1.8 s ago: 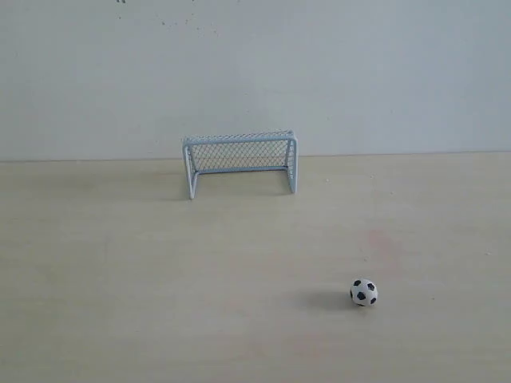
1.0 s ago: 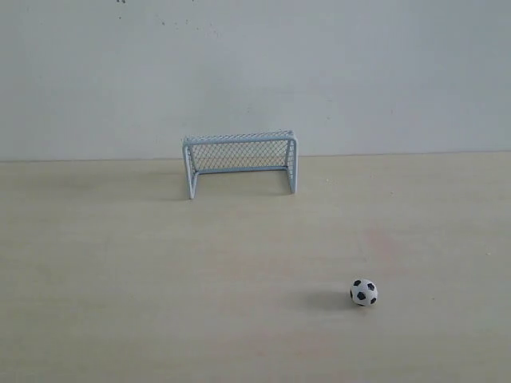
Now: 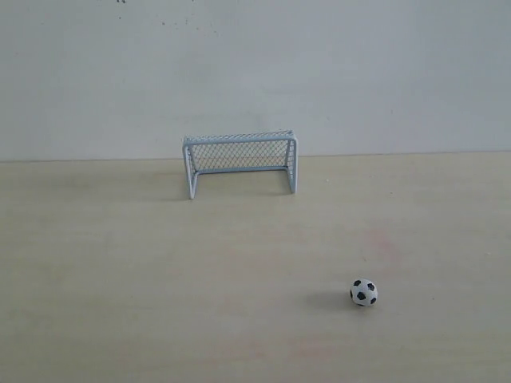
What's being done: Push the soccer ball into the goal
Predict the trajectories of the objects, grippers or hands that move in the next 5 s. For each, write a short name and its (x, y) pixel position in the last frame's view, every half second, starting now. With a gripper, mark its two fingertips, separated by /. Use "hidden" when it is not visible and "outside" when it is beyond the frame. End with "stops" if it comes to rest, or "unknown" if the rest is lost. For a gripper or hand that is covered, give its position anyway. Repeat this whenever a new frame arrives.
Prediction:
black and white soccer ball: (364, 293) (364, 293) (364, 293) (364, 293) (364, 293) (364, 293) (364, 293) (364, 293) hidden hidden (280, 222)
robot's right gripper: outside outside outside outside (461, 227)/(461, 226) (389, 231)/(389, 230) (397, 300)/(397, 300) (389, 307)/(389, 307) (393, 325)/(393, 325) (387, 318)/(387, 318) (309, 189)/(309, 189)

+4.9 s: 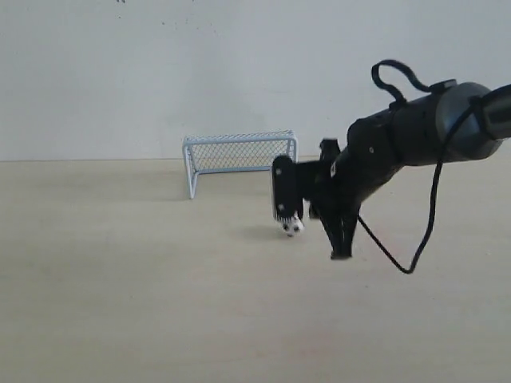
black and white soccer ball: (292, 226) (233, 206) (198, 201) (191, 214) (181, 231) (164, 253) (148, 274) (107, 318) (69, 354) hidden hidden
robot's right gripper: (315, 217)/(315, 217) (322, 190)/(322, 190) (403, 210)/(403, 210) (441, 212)/(441, 212) (439, 214)/(439, 214) (472, 115)/(472, 115) outside outside outside outside outside

